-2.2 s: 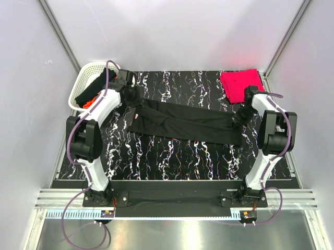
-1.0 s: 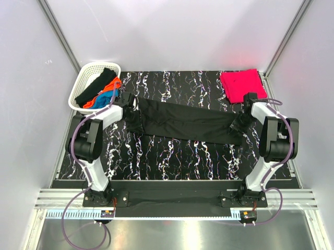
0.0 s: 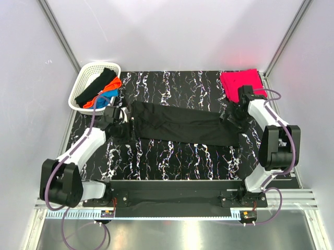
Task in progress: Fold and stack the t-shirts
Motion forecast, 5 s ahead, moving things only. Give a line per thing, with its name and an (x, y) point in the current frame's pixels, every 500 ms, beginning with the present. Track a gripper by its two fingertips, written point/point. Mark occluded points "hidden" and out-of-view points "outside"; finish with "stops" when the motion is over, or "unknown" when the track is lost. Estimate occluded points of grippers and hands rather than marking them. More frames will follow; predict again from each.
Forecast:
black t-shirt: (181, 124) (181, 124) (181, 124) (184, 123) (183, 116) (180, 118) (175, 126) (175, 126) (177, 120) stops
left gripper: (135, 142)/(123, 143) (139, 131)/(126, 133) (148, 121)/(134, 123) (154, 116)/(141, 118) (158, 103)/(145, 106) (161, 93)/(149, 97) (165, 92)/(153, 95) (168, 99)/(155, 101) (176, 96)/(163, 99) (163, 105)/(149, 107) (169, 138)/(154, 141)
right gripper: (221, 119)/(237, 130) (209, 117)/(227, 126) (205, 117)/(225, 122) (206, 119)/(227, 122) (199, 129)/(220, 129) (179, 139)/(200, 138) (163, 138)/(182, 141) (186, 139)/(207, 140) (192, 140)/(212, 141) (197, 146)/(213, 150) (201, 149)/(213, 153)

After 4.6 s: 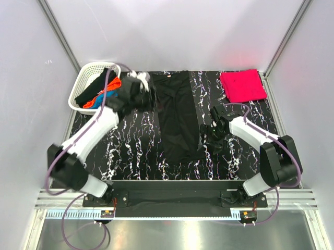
left gripper: (158, 109)/(144, 111) (173, 149)/(158, 151) (174, 153)/(161, 156) (174, 154)/(161, 157) (172, 154)/(159, 157) (171, 155)/(159, 158) (165, 157)/(155, 161) (162, 160)/(151, 164) (166, 162)/(155, 164) (169, 163)/(159, 164) (163, 165)/(153, 166)
right gripper: (199, 148)/(214, 153) (202, 149)/(212, 153) (205, 152)/(213, 155) (205, 151)/(213, 154) (203, 152)/(211, 155) (202, 153)/(209, 155) (202, 155)/(208, 157) (201, 157)/(209, 159) (197, 157)/(207, 158) (195, 158)/(205, 157) (199, 158)/(209, 159)

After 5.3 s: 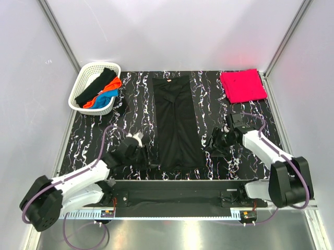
black t-shirt: (177, 124) (177, 124) (177, 124) (177, 125) (176, 131) (175, 119) (175, 112) (175, 108) stops
left gripper: (159, 166)/(148, 168) (164, 165)/(155, 169) (165, 166)/(158, 169) (162, 169)/(159, 170) (160, 174)/(158, 174) (161, 133)/(158, 134) (161, 111)/(159, 112) (160, 107)/(158, 108) (161, 104)/(158, 105) (155, 104)/(149, 106) (160, 115)/(152, 117)
right gripper: (204, 151)/(214, 156) (200, 160)/(209, 163) (199, 162)/(206, 164) (201, 166)/(205, 167) (197, 172)/(200, 173) (193, 137)/(196, 138) (190, 116)/(192, 116) (191, 110)/(193, 111) (192, 108)/(195, 109) (202, 104)/(207, 108) (188, 116)/(196, 118)

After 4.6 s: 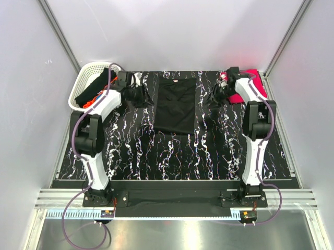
black t-shirt: (175, 106) (175, 106) (176, 107) (166, 122) stops
left gripper: (153, 104)/(146, 107) (163, 119)/(154, 121) (164, 129)/(158, 130) (161, 151)/(155, 151) (158, 134)/(149, 135) (158, 128)/(152, 129) (156, 123)/(149, 125) (155, 149)/(147, 151) (154, 151)/(146, 153) (154, 149)/(145, 153) (154, 148)/(146, 150)
right gripper: (205, 103)/(210, 108) (183, 120)/(191, 121) (182, 135)/(187, 135) (191, 156)/(197, 156) (181, 130)/(189, 129) (180, 120)/(185, 120) (188, 120)/(195, 122) (176, 138)/(184, 137) (170, 146)/(178, 144) (163, 150)/(173, 148) (168, 146)/(176, 144)

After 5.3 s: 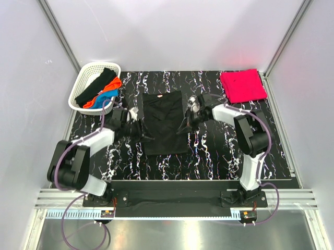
black t-shirt: (164, 123) (165, 123) (167, 122) (169, 120) (170, 120) (170, 120) (170, 120) (170, 120) (170, 122) (172, 134) (173, 146)
left gripper: (154, 139)/(146, 141) (153, 126)/(146, 128) (151, 130)/(143, 134) (149, 135)/(140, 140) (151, 151)/(142, 163) (154, 151)/(147, 162) (156, 149)/(152, 157) (157, 148)/(154, 154) (155, 151)/(153, 154) (151, 156)/(150, 158) (145, 165)/(143, 167)
right gripper: (177, 133)/(185, 132) (176, 122)/(184, 121) (186, 125)/(193, 126) (195, 129)/(203, 132) (192, 145)/(201, 157) (186, 144)/(194, 156) (187, 144)/(192, 152) (187, 144)/(191, 150) (189, 148)/(191, 150) (186, 165)/(188, 166) (180, 181)/(183, 182)

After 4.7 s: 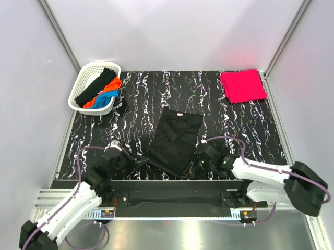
black t-shirt: (174, 142) (172, 149) (170, 152) (173, 145) (173, 139) (175, 135) (175, 132) (175, 132) (176, 132) stops
left gripper: (149, 159)/(147, 160) (142, 169)/(141, 171) (139, 171)/(138, 172) (150, 143)/(148, 144) (159, 120)/(157, 121) (163, 112)/(161, 113) (166, 106)/(162, 109) (169, 111)/(161, 114) (172, 114)/(165, 116) (170, 109)/(163, 111) (165, 123)/(157, 125)
right gripper: (183, 176)/(185, 177) (178, 183)/(181, 184) (176, 182)/(179, 183) (187, 154)/(189, 155) (192, 138)/(194, 139) (195, 131)/(197, 132) (202, 119)/(205, 124) (200, 117)/(206, 121) (197, 123)/(202, 125) (200, 119)/(206, 122) (182, 131)/(190, 130)

